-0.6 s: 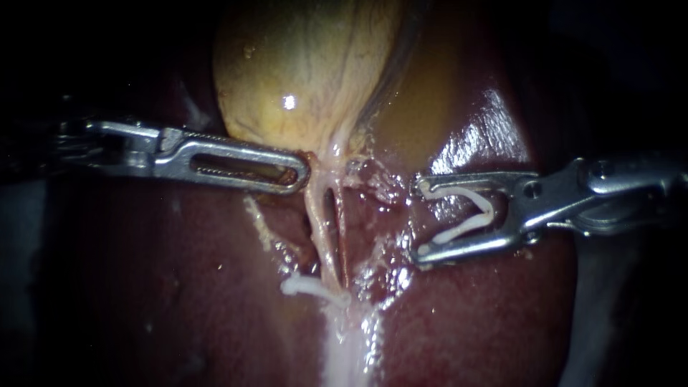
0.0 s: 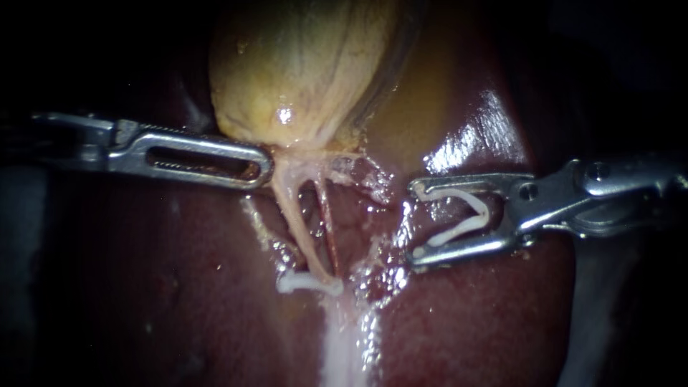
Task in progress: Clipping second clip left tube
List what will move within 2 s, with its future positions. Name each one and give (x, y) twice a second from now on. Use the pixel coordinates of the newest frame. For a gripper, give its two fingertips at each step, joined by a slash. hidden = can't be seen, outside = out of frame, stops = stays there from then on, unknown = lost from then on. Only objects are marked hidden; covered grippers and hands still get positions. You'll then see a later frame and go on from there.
white surgical clip: (451, 219) (421, 230) (338, 254) (313, 273) (302, 279)
right gripper: (410, 187)/(409, 261) (382, 196)/(377, 271) (304, 221)/(294, 295) (282, 242)/(273, 312) (271, 250)/(262, 317)

